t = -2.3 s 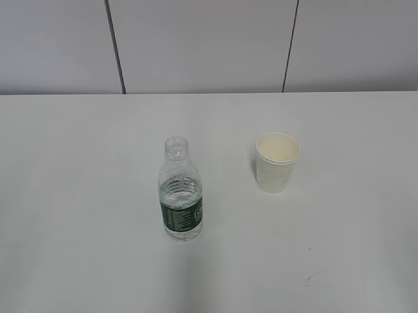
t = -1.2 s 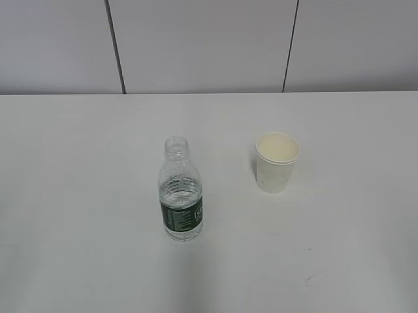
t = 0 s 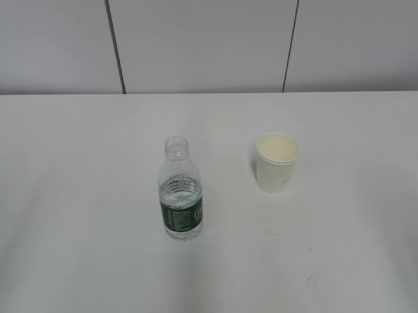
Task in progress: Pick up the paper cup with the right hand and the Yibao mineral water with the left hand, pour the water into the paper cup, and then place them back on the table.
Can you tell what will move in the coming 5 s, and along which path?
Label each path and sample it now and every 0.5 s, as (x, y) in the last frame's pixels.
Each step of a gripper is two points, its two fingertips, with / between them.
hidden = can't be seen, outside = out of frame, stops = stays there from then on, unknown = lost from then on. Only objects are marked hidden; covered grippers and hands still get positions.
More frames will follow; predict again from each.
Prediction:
white paper cup: (276, 162) (276, 162) (276, 162) (276, 162) (276, 162) (276, 162) (276, 162) (276, 162) (276, 162) (269, 163) (267, 163)
robot's left gripper: outside outside outside outside outside (30, 161)/(57, 170) (77, 200)/(96, 216) (87, 203)/(105, 220) (87, 203)/(105, 220) (88, 203)/(105, 220) (116, 212)/(132, 231)
robot's right gripper: outside outside outside outside (385, 163)/outside (341, 196)/(374, 180) (312, 232)/(337, 212) (293, 201)/(316, 183) (276, 188)/(297, 171) (249, 177)/(270, 159) (250, 175)/(268, 159)

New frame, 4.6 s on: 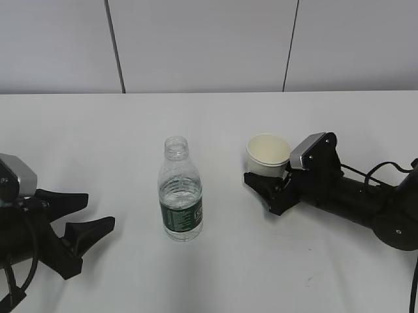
clear water bottle with green label: (180, 193) (180, 193) (180, 193) (181, 193) (182, 194) (181, 188) (174, 173) (157, 148) (155, 129) (156, 124) (157, 125)
white paper cup: (268, 163) (267, 163) (267, 163) (267, 163) (267, 163) (267, 164) (262, 164) (252, 175) (241, 184) (217, 188) (212, 194)
robot's left gripper: (89, 204)/(106, 221) (128, 213)/(144, 233) (158, 201)/(175, 219) (185, 193)/(202, 211) (188, 195)/(202, 210) (188, 195)/(201, 209) (183, 174)/(196, 190) (156, 146)/(169, 163) (162, 118)/(174, 137) (164, 117)/(172, 137) (166, 114)/(171, 134)
robot's right gripper: (249, 177)/(270, 159) (250, 175)/(268, 159) (251, 175)/(269, 159) (251, 175)/(269, 159) (251, 175)/(269, 159) (251, 175)/(269, 159) (246, 176)/(262, 160) (235, 191)/(247, 170) (228, 203)/(235, 180) (205, 209)/(210, 182) (201, 215)/(206, 187)

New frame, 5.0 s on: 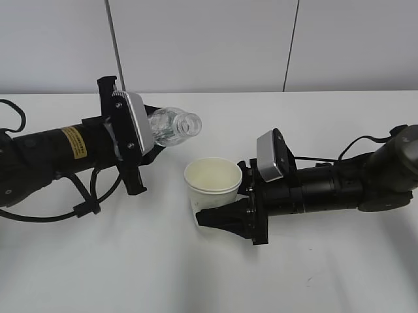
clear water bottle with green label: (157, 125) (158, 123) (159, 121) (160, 121) (162, 122) (163, 122) (165, 119) (165, 121) (165, 119) (164, 116) (163, 113)
white paper cup: (213, 193) (206, 200) (198, 205) (196, 200) (202, 193) (205, 191) (206, 194) (207, 200) (208, 204) (208, 207) (209, 208)
robot's left gripper: (166, 114)/(171, 134) (165, 104)/(170, 124) (166, 103)/(170, 123) (166, 102)/(170, 122) (167, 102)/(169, 122) (168, 102)/(168, 122) (169, 98)/(169, 118) (169, 98)/(169, 117) (169, 97)/(169, 116) (169, 95)/(169, 114) (167, 87)/(168, 106)
robot's right gripper: (201, 215)/(206, 187) (201, 220)/(203, 192) (187, 233)/(186, 202) (189, 212)/(190, 183) (194, 206)/(195, 178) (197, 216)/(197, 188) (199, 220)/(199, 192) (202, 226)/(200, 198) (205, 235)/(201, 205) stops

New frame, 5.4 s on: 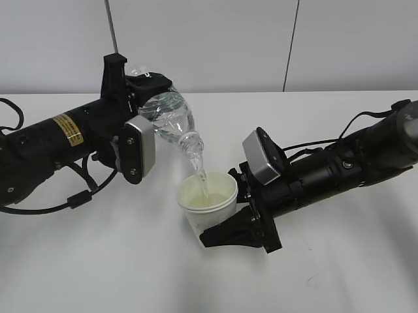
clear water bottle with green label: (163, 110) (162, 110) (161, 111) (157, 114) (148, 120) (145, 128) (147, 134) (149, 140) (151, 144) (152, 152) (152, 159)
white paper cup: (209, 208) (208, 204) (207, 201) (207, 197) (207, 194) (217, 186) (239, 171) (260, 157) (275, 152) (276, 155) (276, 156)
robot's left gripper: (167, 86)/(168, 104) (167, 82)/(168, 101) (169, 96)/(172, 115) (156, 95)/(170, 108) (160, 121)/(172, 130) (151, 132)/(161, 143) (158, 141)/(167, 151) (160, 147)/(169, 157) (160, 147)/(169, 157) (161, 159)/(170, 169) (157, 158)/(171, 173)
robot's right gripper: (205, 236)/(201, 206) (206, 237)/(202, 207) (203, 230)/(200, 199) (201, 226)/(199, 195) (202, 223)/(201, 192) (204, 216)/(205, 187) (232, 188)/(237, 165) (250, 168)/(264, 148) (258, 166)/(276, 153) stops

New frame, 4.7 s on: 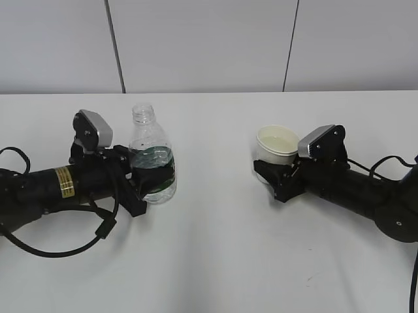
robot's left gripper: (160, 159)/(169, 170) (156, 156)/(170, 172) (153, 156)/(168, 175) (132, 165)/(145, 183) (75, 151)/(93, 163) (36, 128)/(62, 135) (2, 114)/(35, 119) outside/(17, 150) outside outside outside
robot's right gripper: (260, 164)/(278, 151) (257, 167)/(278, 151) (262, 178)/(286, 162) (283, 192)/(311, 179) (309, 183)/(341, 177) (333, 138)/(366, 138) (365, 122)/(401, 121) (378, 120)/(416, 117) (380, 138)/(417, 136) outside outside

